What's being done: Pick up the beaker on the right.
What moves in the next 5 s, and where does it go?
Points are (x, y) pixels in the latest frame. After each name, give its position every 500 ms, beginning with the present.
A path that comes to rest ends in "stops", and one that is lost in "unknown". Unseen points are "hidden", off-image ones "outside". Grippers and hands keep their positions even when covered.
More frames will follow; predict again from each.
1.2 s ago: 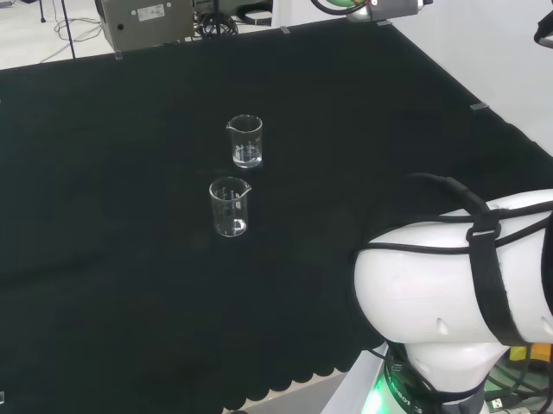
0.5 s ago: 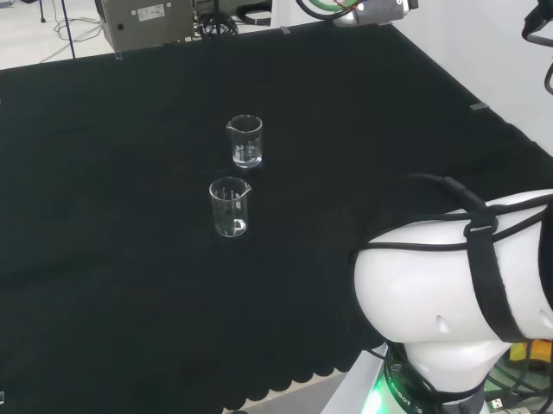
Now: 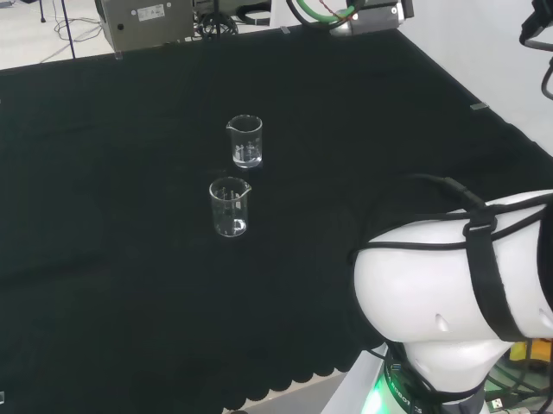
robot's hand: outside outside (269, 22) (272, 49) (266, 81) (259, 93) (255, 102) (254, 114) (253, 119) (250, 130) (247, 133)

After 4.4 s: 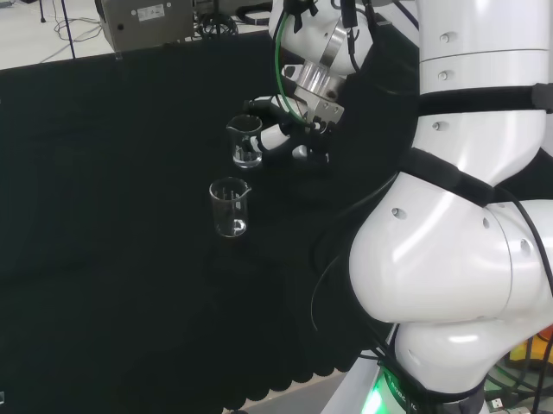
clear glass beaker: (246, 141) (246, 141) (246, 141) (246, 142) (244, 142) (244, 143) (246, 144) (239, 146) (239, 145) (248, 125) (253, 114)
robot's hand: (250, 129) (248, 132) (243, 133) (252, 126) (232, 130) (236, 132) (234, 139) (228, 142) (224, 142) (228, 111) (246, 108)

